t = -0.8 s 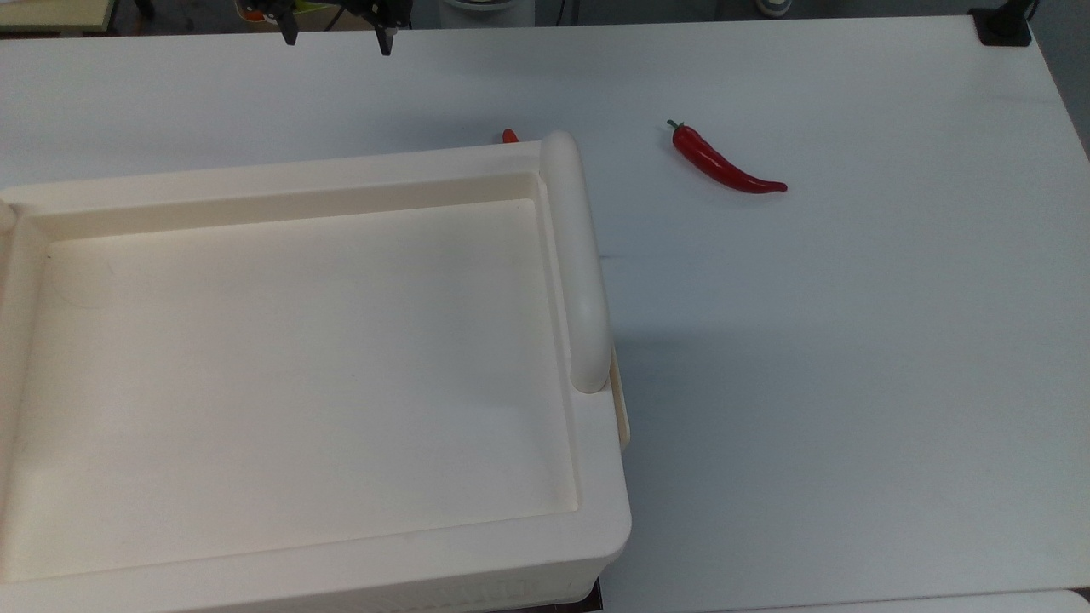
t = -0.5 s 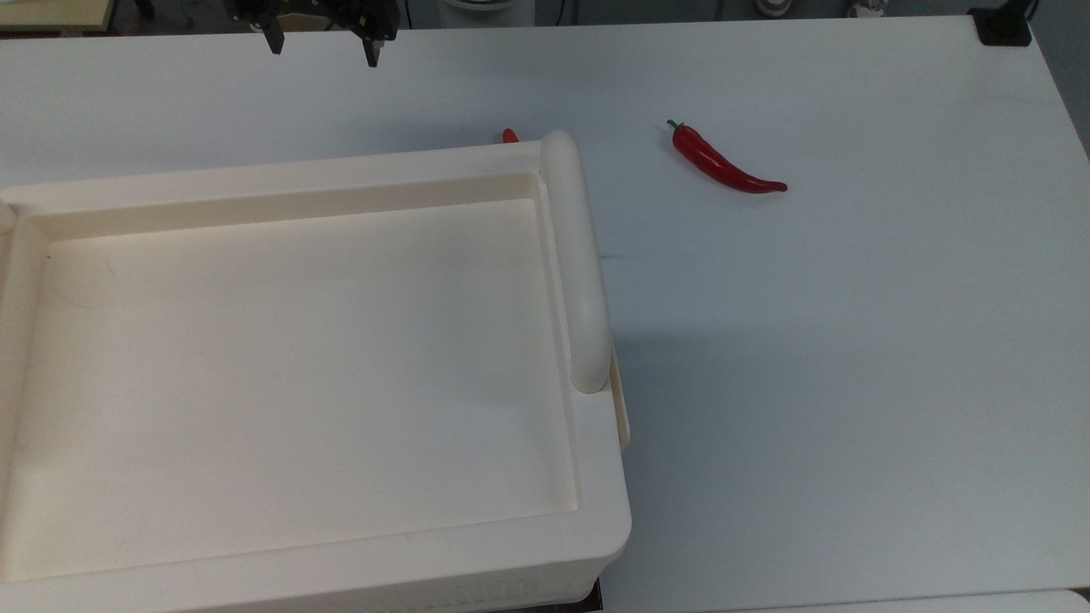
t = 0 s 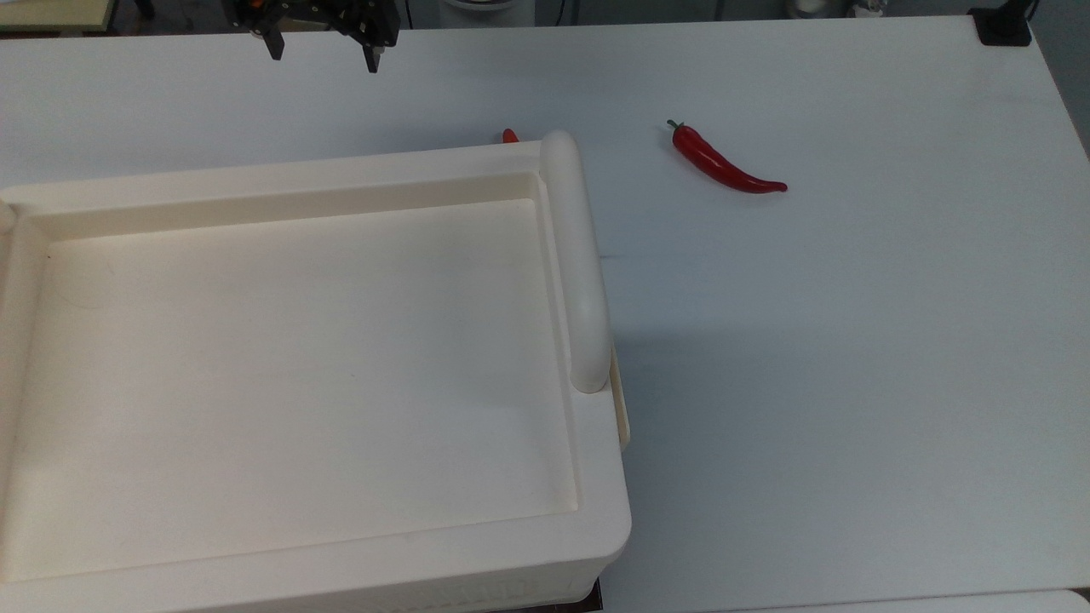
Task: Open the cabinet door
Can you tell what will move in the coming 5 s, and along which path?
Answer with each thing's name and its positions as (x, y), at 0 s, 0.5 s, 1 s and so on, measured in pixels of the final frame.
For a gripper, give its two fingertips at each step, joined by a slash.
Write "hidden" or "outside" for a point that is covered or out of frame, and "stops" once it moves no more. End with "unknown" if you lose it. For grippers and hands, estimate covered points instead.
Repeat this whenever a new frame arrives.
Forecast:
cream cabinet door: hidden hidden hidden hidden hidden hidden hidden hidden (327, 225) (282, 180) (202, 142)
gripper: (288, 59)/(375, 70) (303, 61)/(392, 70) (338, 106)/(437, 107) (402, 172)/(500, 166) (480, 212)/(537, 206) (465, 244)/(518, 239) (485, 247)/(503, 245) (485, 247)/(502, 245) (474, 209)/(491, 207) (393, 125)/(416, 122) (213, 35)/(298, 34)

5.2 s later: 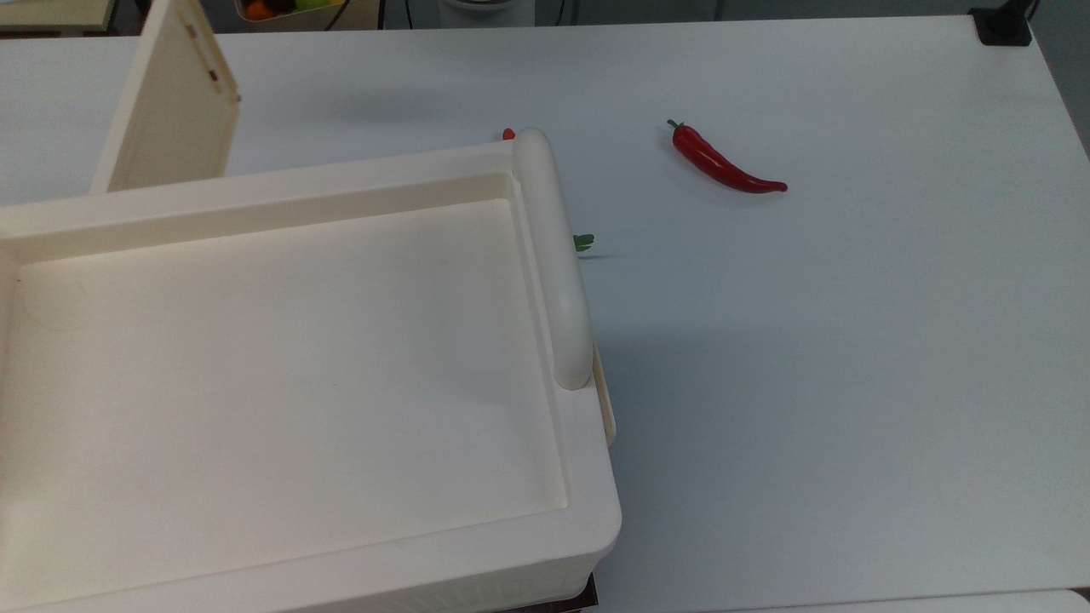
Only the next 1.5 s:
cream cabinet door: (167, 133) (116, 142) (95, 150) (95, 150)
gripper: outside outside (310, 24)/(398, 42) (296, 15)/(387, 30)

